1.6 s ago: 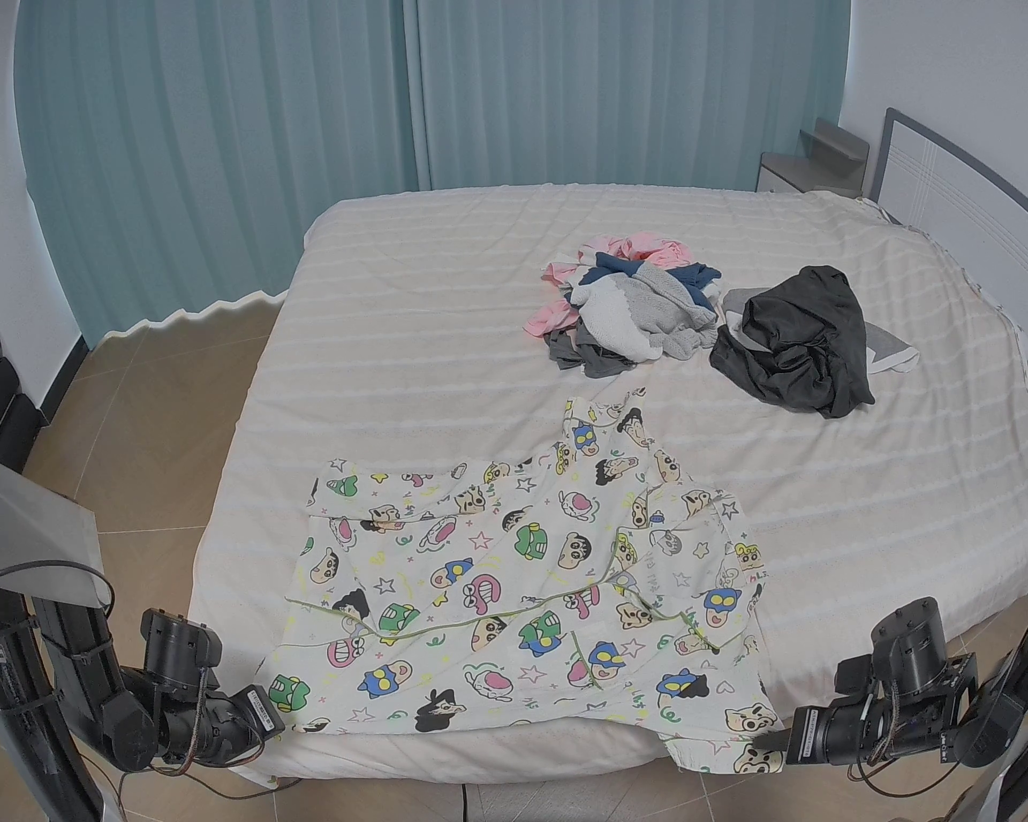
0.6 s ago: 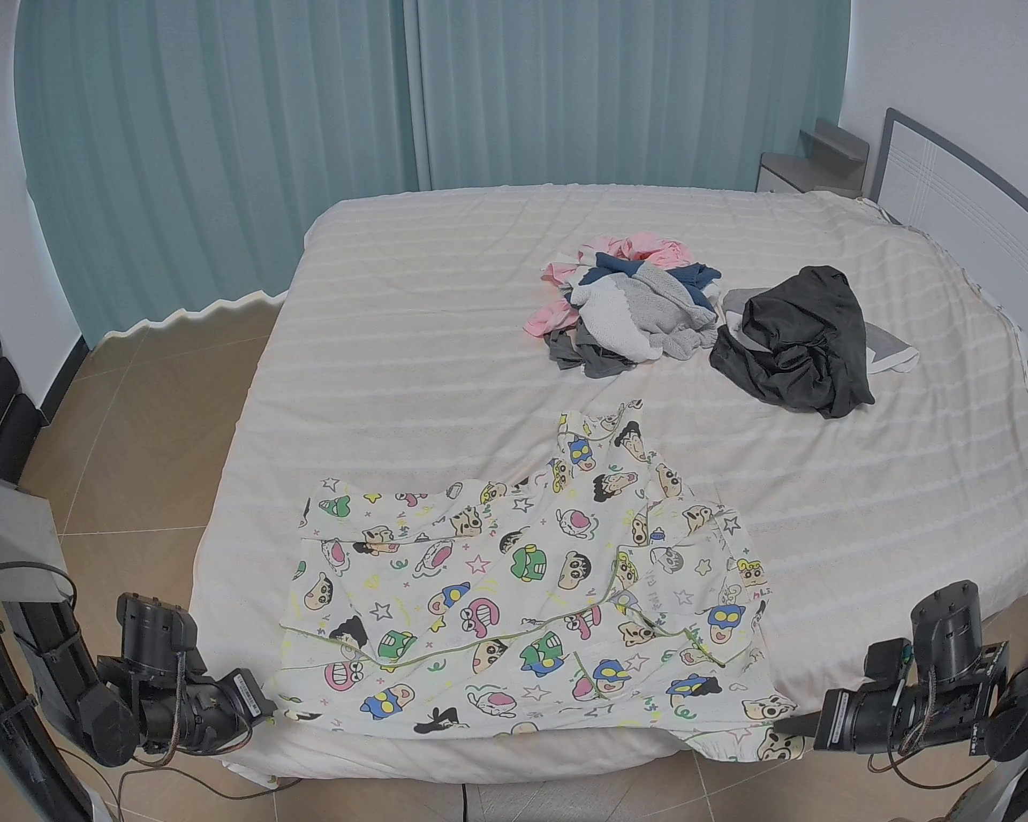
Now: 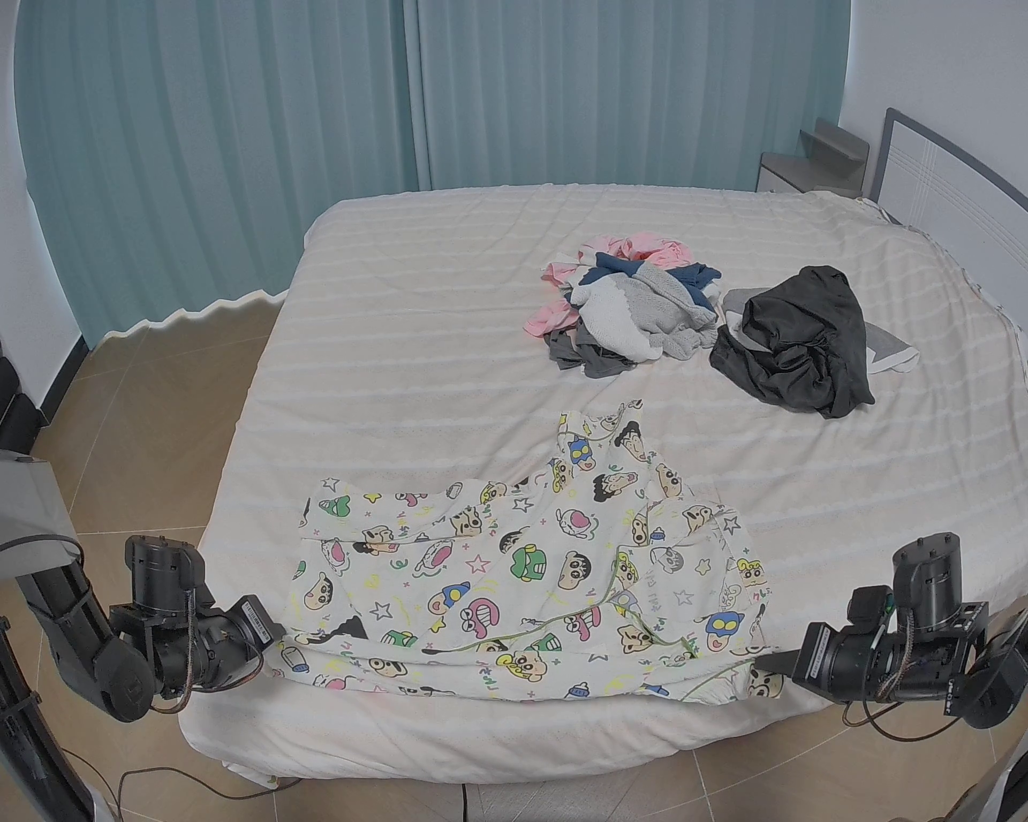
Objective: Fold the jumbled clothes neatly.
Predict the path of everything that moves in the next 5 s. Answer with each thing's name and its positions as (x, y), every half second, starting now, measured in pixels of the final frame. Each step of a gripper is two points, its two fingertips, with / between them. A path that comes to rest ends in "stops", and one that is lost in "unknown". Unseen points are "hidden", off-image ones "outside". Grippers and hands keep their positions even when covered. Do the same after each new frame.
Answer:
white cartoon-print pajama shirt: (530, 581) (529, 578) (528, 575) (527, 573) (527, 573) (527, 573) (527, 578) (528, 611) (528, 636) (529, 645) (529, 655)
robot's left gripper: (277, 631)/(279, 629) (285, 603)/(288, 600) (290, 592)/(292, 589) (264, 598)/(298, 544) (243, 592)/(266, 534) (227, 554)/(253, 501) (263, 508)/(296, 455) (266, 519)/(300, 466) (260, 522)/(292, 465) (255, 515)/(288, 461) (253, 556)/(301, 532)
robot's right gripper: (758, 655)/(760, 657) (739, 615)/(741, 617) (733, 604)/(735, 606) (725, 572)/(762, 606) (764, 529)/(792, 573) (747, 499)/(781, 545) (723, 515)/(764, 556) (723, 511)/(765, 553) (715, 506)/(761, 545) (706, 505)/(752, 543) (698, 511)/(746, 549)

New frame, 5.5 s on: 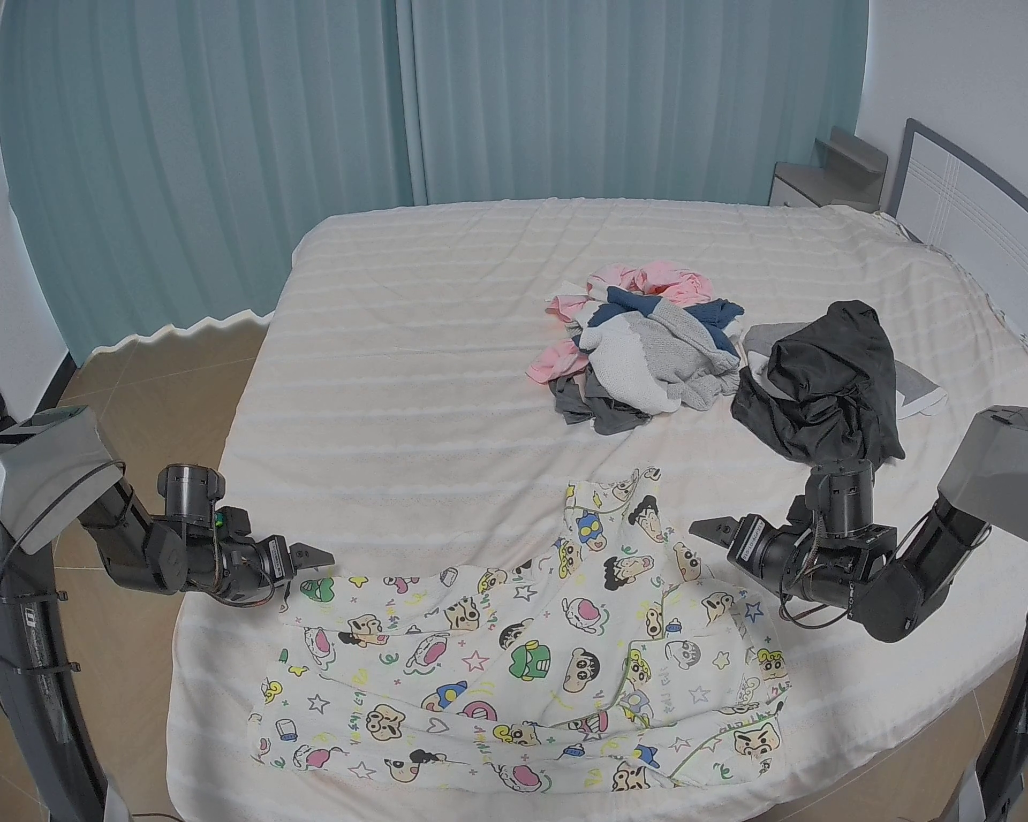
white cartoon-print pajama shirt: (530, 665) (529, 663) (528, 661) (520, 652) (514, 645) (514, 644) (515, 637) (516, 629) (510, 619) (503, 609) (501, 610)
robot's left gripper: (280, 579)/(328, 558) (299, 579)/(315, 573) (301, 549)/(303, 547) (286, 497)/(287, 495) (285, 488)/(286, 486) (284, 490)/(286, 487) (280, 490)/(281, 488) (274, 478)/(276, 476) (267, 469)/(268, 467) (257, 464)/(259, 461) (256, 450)/(257, 448)
robot's right gripper: (693, 520)/(741, 557) (691, 525)/(739, 560) (682, 507)/(731, 540) (660, 497)/(711, 518) (644, 514)/(696, 531) (667, 539)/(672, 541) (695, 531)/(698, 531) (725, 513)/(727, 514) (726, 492)/(728, 493) (722, 491)/(724, 492) (720, 507)/(722, 508)

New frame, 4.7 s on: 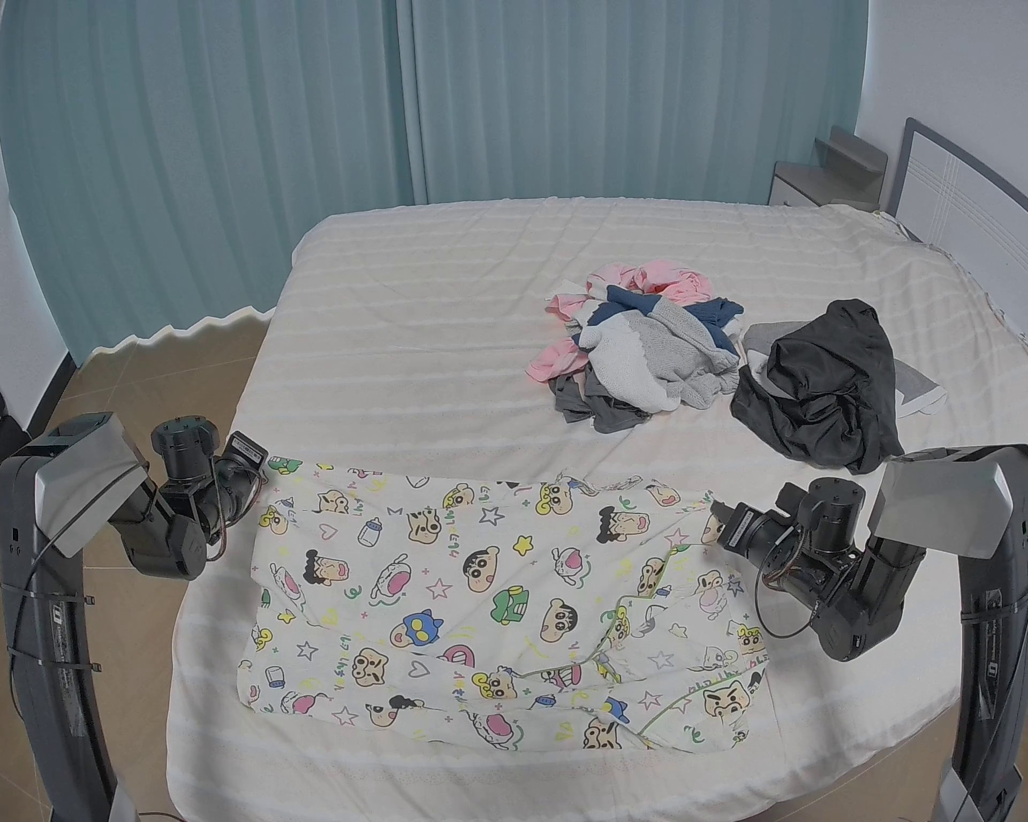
robot's left gripper: (250, 452)/(251, 450) (255, 469)/(267, 450) (225, 490)/(254, 442) (226, 583)/(255, 534) (235, 654)/(266, 623) (238, 661)/(270, 633) (240, 668)/(276, 648) stops
robot's right gripper: (721, 496)/(723, 497) (718, 505)/(730, 510) (742, 503)/(784, 531) (720, 604)/(761, 625) (712, 632)/(752, 651) (689, 632)/(720, 663) (650, 688)/(696, 714) (645, 684)/(688, 720) (641, 686)/(684, 723) (633, 688)/(676, 721) (658, 706)/(660, 708)

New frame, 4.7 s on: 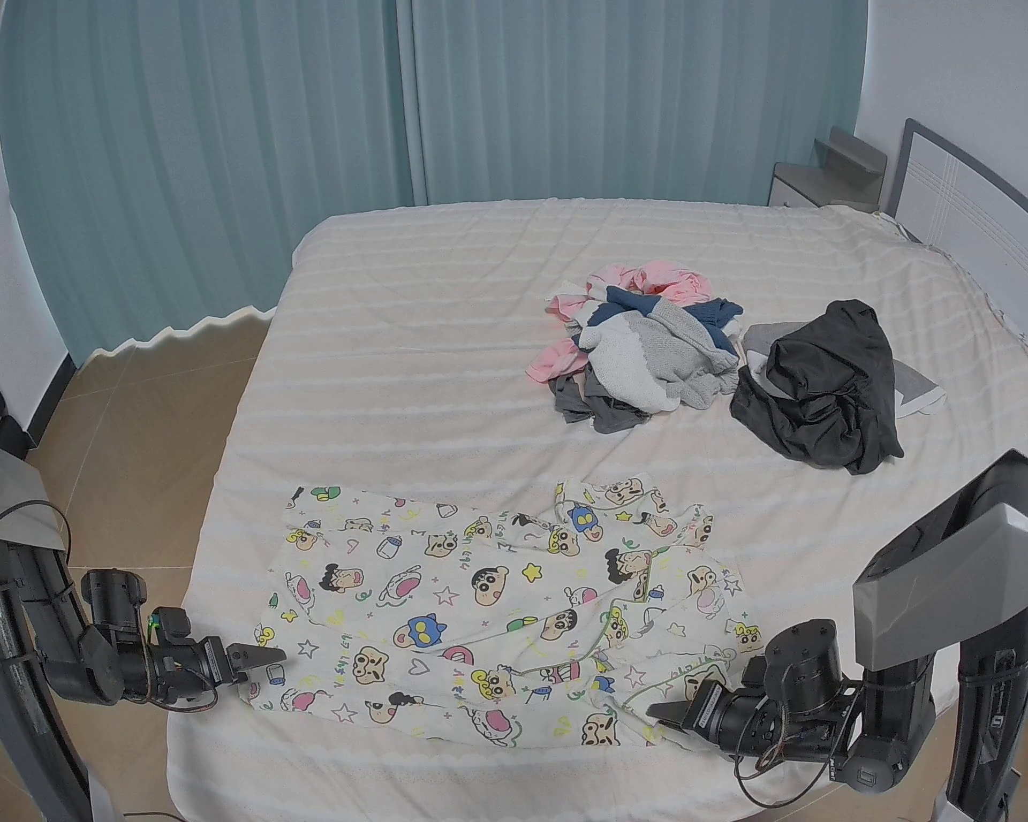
robot's right gripper: (650, 702)/(662, 711) (655, 709)/(657, 710) (637, 715)/(640, 716) (602, 676)/(605, 677) (604, 680)/(607, 681) (594, 668)/(657, 705) (638, 681)/(702, 709) (652, 689)/(715, 716) (647, 682)/(708, 709) (653, 686)/(715, 712) (676, 685)/(696, 694)

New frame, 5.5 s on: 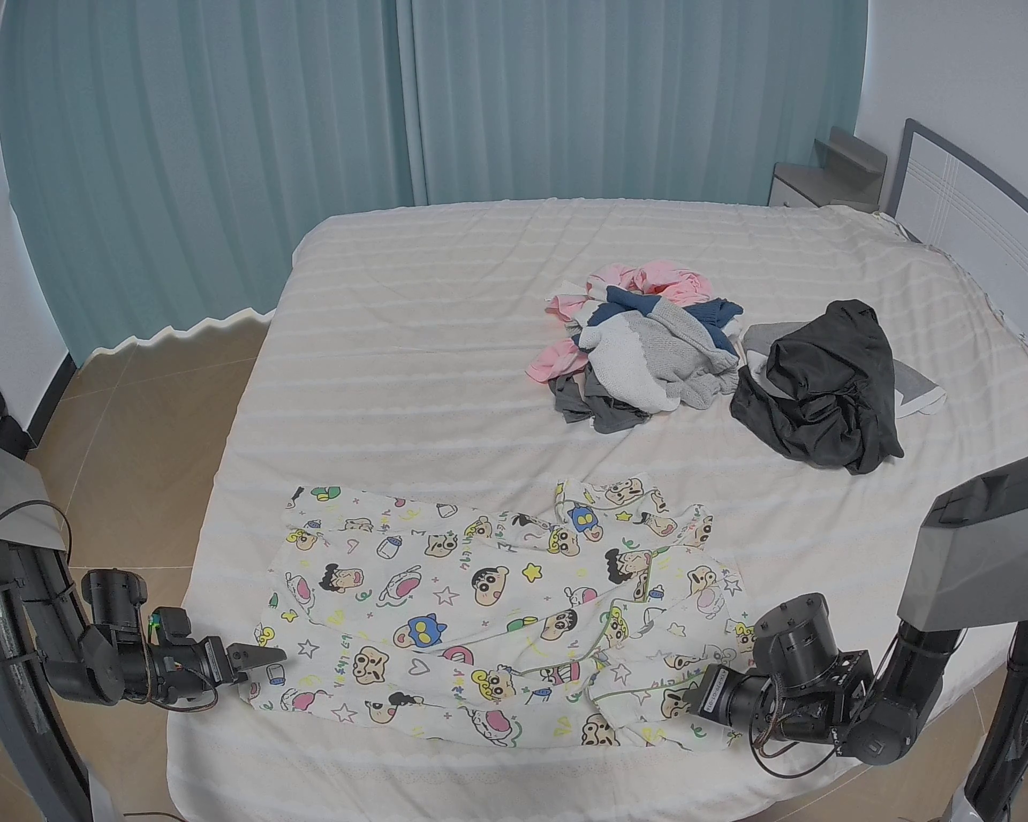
white cartoon-print pajama shirt: (503, 616) (503, 617) (504, 618) (504, 618) (504, 618) (502, 625) (497, 641) (491, 657) stops
robot's left gripper: (243, 674)/(279, 653) (243, 674)/(279, 653) (243, 674)/(279, 653) (243, 674)/(279, 653) (233, 643)/(259, 605) (223, 608)/(244, 566) (220, 593)/(242, 553) (218, 540)/(248, 503) (250, 524)/(295, 514) (278, 543)/(318, 532) (294, 525)/(296, 524)
robot's right gripper: (685, 688)/(688, 690) (691, 700)/(694, 701) (690, 723)/(693, 724) (669, 719)/(731, 738) (708, 660)/(759, 689) (717, 645)/(766, 676) (722, 608)/(774, 634) (706, 569)/(761, 594) (684, 560)/(740, 584) (678, 555)/(732, 580) (660, 543)/(714, 565)

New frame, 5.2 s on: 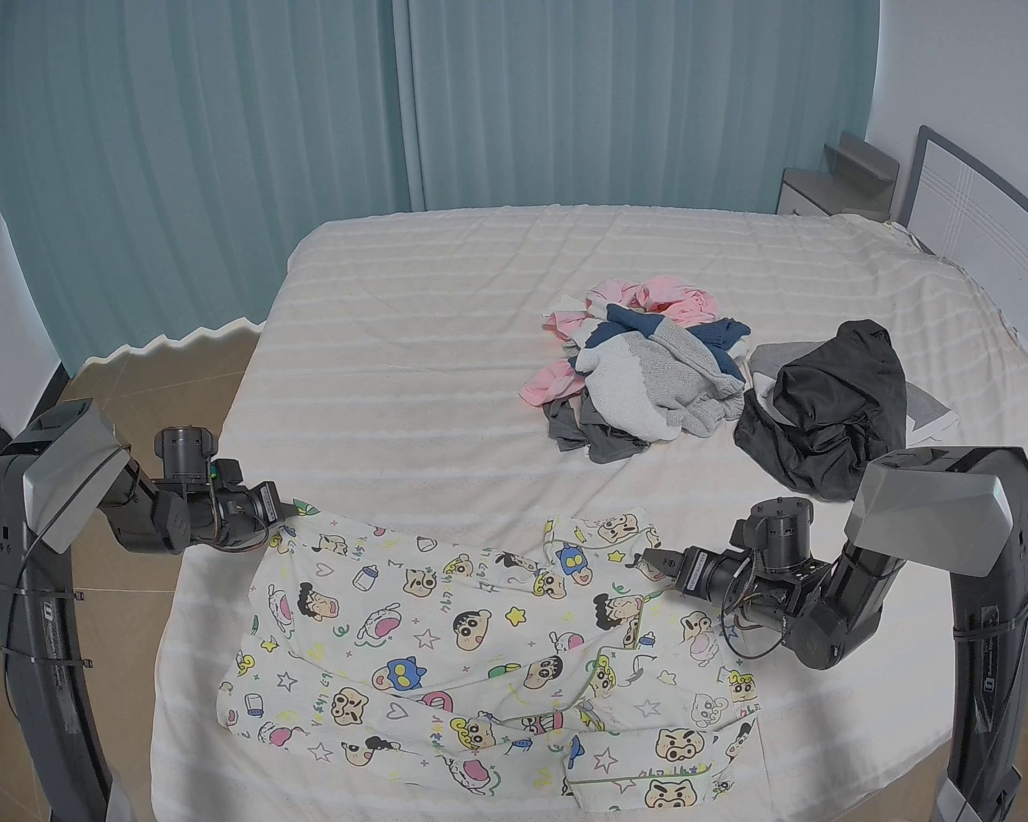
white cartoon-print pajama shirt: (488, 658) (485, 655) (485, 652) (485, 654) (485, 656) (485, 658) (487, 677) (488, 689) (490, 694) stops
robot's left gripper: (289, 509)/(291, 507) (279, 495)/(281, 494) (276, 486)/(278, 485) (264, 464)/(266, 463) (252, 447)/(255, 446) (244, 470)/(246, 468) (239, 529)/(241, 528) (237, 576)/(239, 576) (245, 620)/(247, 620) (249, 646)/(252, 646) (220, 645)/(264, 635)
robot's right gripper: (647, 545)/(701, 563) (643, 557)/(684, 562) (664, 529)/(666, 529) (673, 511)/(676, 511) (680, 509)/(683, 509) (685, 549)/(688, 549) (688, 602)/(691, 602) (695, 651)/(698, 650) (693, 689)/(696, 688) (694, 700)/(696, 699) (669, 713)/(723, 689)

